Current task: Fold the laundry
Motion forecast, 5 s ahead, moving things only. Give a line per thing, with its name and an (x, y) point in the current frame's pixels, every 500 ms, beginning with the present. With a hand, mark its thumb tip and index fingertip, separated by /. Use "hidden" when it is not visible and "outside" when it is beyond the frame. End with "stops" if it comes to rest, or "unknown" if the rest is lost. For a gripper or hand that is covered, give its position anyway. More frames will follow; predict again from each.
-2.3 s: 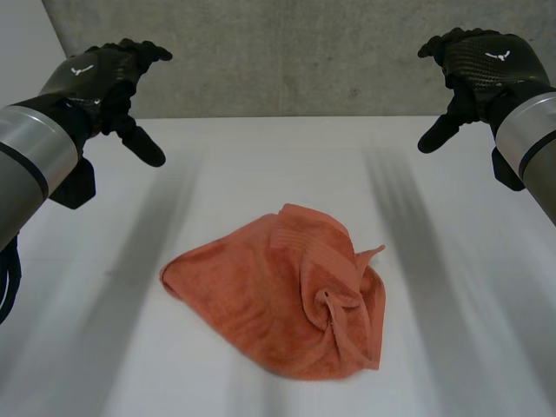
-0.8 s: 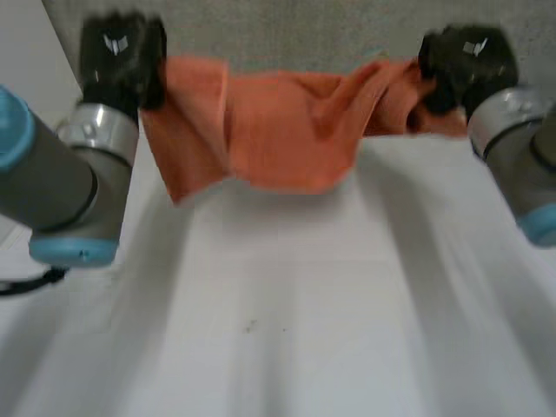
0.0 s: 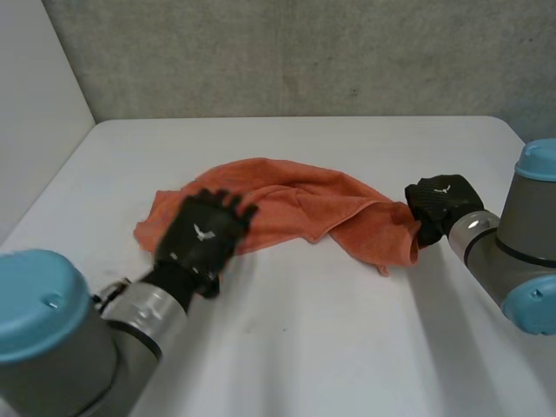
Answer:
orange towel: (280, 213) (280, 213) (285, 213) (291, 149) (296, 86) (300, 195) (300, 208) (300, 239) (298, 242) stops
left hand: (211, 292)/(255, 208) (209, 270)/(203, 246) (168, 242)/(179, 215) (137, 177)/(146, 153) (106, 112)/(112, 90) (123, 190)/(129, 174) (104, 177)/(109, 158) (84, 149)/(92, 123) (74, 157)/(82, 135) (70, 165)/(78, 144) (73, 169)/(81, 149)
right hand: (422, 240)/(413, 217) (426, 242)/(417, 219) (430, 240)/(422, 217) (443, 188)/(431, 158) (457, 137)/(440, 98) (450, 217)/(420, 185) (499, 217)/(475, 146) (454, 231)/(439, 168) (436, 297)/(410, 230) (423, 339)/(395, 271) (421, 334)/(399, 273)

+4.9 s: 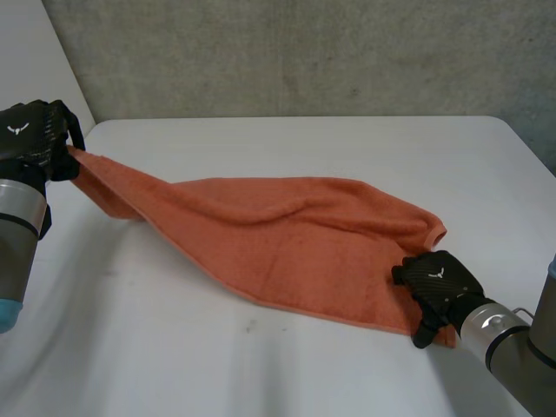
orange towel: (297, 243) (287, 234) (282, 230) (300, 249) (300, 135) (283, 121) (287, 214) (292, 250) (285, 242) stops
left hand: (73, 169)/(81, 149) (73, 169)/(81, 149) (76, 183)/(84, 164) (90, 252)/(101, 239) (102, 104)/(111, 79) (108, 154)/(115, 129) (96, 232)/(105, 213) (80, 249)/(94, 225) (107, 218)/(116, 188) (124, 213)/(133, 160) (126, 211)/(134, 131)
right hand: (420, 342)/(397, 278) (429, 303)/(407, 254) (447, 272)/(424, 236) (502, 276)/(469, 243) (501, 53)/(489, 29) (456, 160)/(437, 122) (472, 241)/(446, 207) (505, 260)/(472, 229) (452, 226)/(429, 193) (455, 203)/(433, 152) (469, 217)/(455, 150)

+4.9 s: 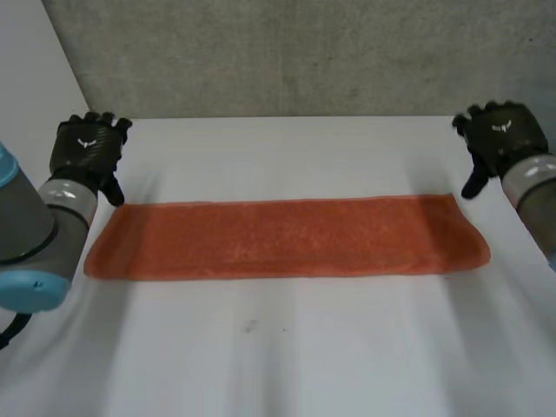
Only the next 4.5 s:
orange towel: (285, 239) (287, 238) (326, 244) (363, 255) (323, 255) (323, 255) (301, 255) (274, 255) stops
left hand: (118, 202)/(128, 123) (142, 230)/(145, 149) (141, 232)/(144, 152) (150, 235)/(155, 154) (181, 243)/(192, 162) (257, 271)/(281, 193) (221, 264)/(240, 183) (157, 248)/(166, 162) (190, 258)/(204, 173) (223, 267)/(242, 185)
right hand: (467, 194)/(456, 123) (479, 261)/(461, 213) (511, 227)/(497, 194) (454, 220)/(431, 178) (303, 291)/(259, 242) (413, 288)/(391, 250) (351, 281)/(328, 237) (247, 273)/(216, 219) (288, 248)/(266, 185) (330, 223)/(315, 151)

